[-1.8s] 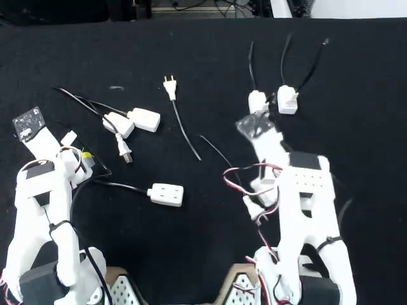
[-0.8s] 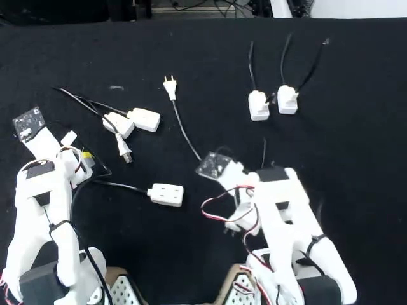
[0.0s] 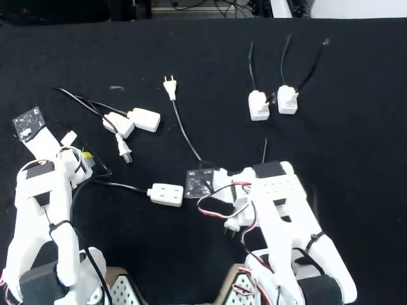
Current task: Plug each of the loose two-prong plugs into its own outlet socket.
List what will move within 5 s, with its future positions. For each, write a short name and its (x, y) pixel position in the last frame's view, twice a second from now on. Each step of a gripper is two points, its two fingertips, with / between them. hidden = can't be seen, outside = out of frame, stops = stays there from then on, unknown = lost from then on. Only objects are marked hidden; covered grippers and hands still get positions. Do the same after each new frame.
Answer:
white two-prong plug with black cord: (248, 192) (248, 192) (248, 192) (248, 192) (239, 181) (230, 171) (230, 171) (231, 166) (237, 161) stops
right gripper: (238, 206)/(244, 190) (240, 206)/(244, 190) (240, 206)/(245, 190) (235, 207)/(242, 189) (225, 198)/(235, 183) (214, 189)/(228, 176) (216, 186)/(229, 171) (218, 175)/(232, 154) (232, 166)/(251, 146) (233, 166)/(252, 147) (239, 165)/(259, 152)

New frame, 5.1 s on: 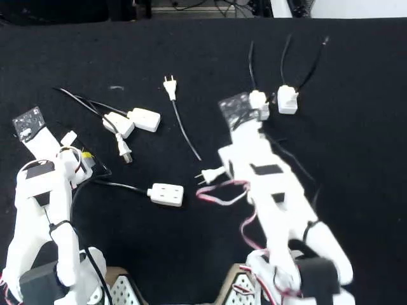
white two-prong plug with black cord: (237, 161) (237, 161) (237, 161) (237, 161) (237, 163) (238, 168) (240, 179) (240, 187) stops
right gripper: (240, 165)/(260, 153) (247, 161)/(266, 154) (246, 163)/(266, 154) (256, 165)/(275, 157) (251, 160)/(271, 152) (249, 165)/(268, 157) (258, 173)/(278, 166) (261, 181)/(279, 174) (240, 188)/(252, 176) (219, 196)/(224, 178) (214, 197)/(217, 179)

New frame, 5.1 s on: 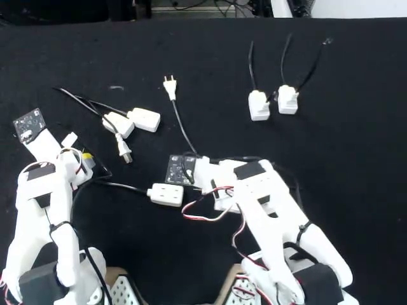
white two-prong plug with black cord: (240, 187) (240, 187) (240, 187) (234, 183) (220, 176) (207, 175) (205, 176) (205, 176) (206, 174) (205, 174) (201, 176)
left gripper: (78, 159)/(88, 157) (78, 159)/(88, 157) (78, 159)/(88, 157) (78, 159)/(88, 157) (78, 159)/(89, 157) (80, 159)/(91, 157) (96, 157)/(108, 156) (108, 151)/(121, 151) (118, 145)/(132, 146) (129, 140)/(142, 142) (139, 143)/(152, 148)
right gripper: (214, 197)/(217, 179) (213, 195)/(215, 180) (212, 193)/(214, 181) (208, 184)/(210, 175) (197, 169)/(203, 160) (185, 166)/(192, 157) (184, 164)/(192, 156) (184, 162)/(193, 154) (185, 161)/(193, 153) (185, 160)/(193, 152) (180, 162)/(188, 155)

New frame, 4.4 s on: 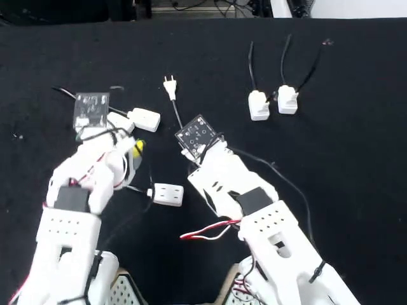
white two-prong plug with black cord: (206, 173) (201, 175) (197, 177) (193, 178) (193, 174) (191, 175) (186, 180) (187, 180) (188, 178) (191, 177) (200, 174)
left gripper: (127, 140)/(141, 141) (137, 143)/(150, 147) (147, 145)/(160, 152) (154, 146)/(166, 155) (145, 141)/(159, 144) (143, 138)/(157, 141) (143, 134)/(157, 138) (144, 139)/(157, 142) (145, 145)/(158, 149) (141, 148)/(154, 151) (121, 145)/(134, 147)
right gripper: (186, 159)/(194, 152) (181, 162)/(189, 154) (176, 164)/(184, 156) (172, 165)/(181, 157) (172, 160)/(180, 152) (170, 162)/(178, 153) (164, 167)/(172, 159) (165, 167)/(173, 159) (167, 166)/(175, 157) (170, 165)/(178, 156) (179, 162)/(186, 154)

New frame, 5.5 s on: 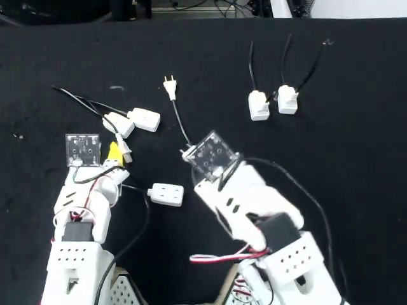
white two-prong plug with black cord: (209, 172) (211, 164) (201, 173) (189, 184) (183, 189) (186, 188) stops
left gripper: (100, 143)/(113, 142) (107, 143)/(120, 142) (117, 143)/(130, 143) (126, 144)/(139, 144) (135, 146)/(148, 146) (140, 149)/(153, 151) (144, 152)/(157, 154) stops
right gripper: (188, 160)/(195, 151) (190, 153)/(197, 144) (180, 163)/(187, 154) (167, 175)/(174, 166) (162, 180)/(169, 171) (164, 179)/(171, 170) stops

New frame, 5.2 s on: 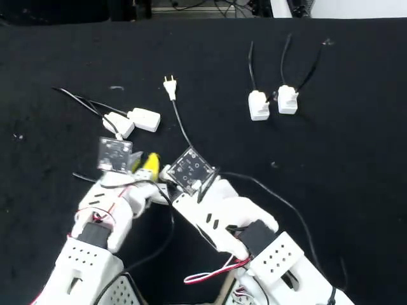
white two-prong plug with black cord: (186, 187) (194, 185) (196, 185) (194, 185) (192, 185) (191, 186) (189, 191) (187, 193) (217, 177) (255, 165) (277, 163)
left gripper: (142, 151)/(155, 153) (98, 148)/(111, 146) (73, 149)/(85, 144) (59, 152)/(71, 146) (46, 154)/(58, 147) (41, 156)/(52, 147) (41, 156)/(52, 147) (41, 156)/(52, 147) (91, 157)/(102, 155) (140, 175)/(149, 181) (162, 198)/(167, 207)
right gripper: (164, 178)/(171, 169) (173, 178)/(179, 169) (175, 179)/(181, 170) (173, 181)/(178, 171) (171, 182)/(175, 172) (169, 184)/(173, 174) (167, 189)/(171, 179) (166, 192)/(170, 182) (195, 174)/(200, 164) (232, 160)/(239, 150) (256, 155)/(264, 146)

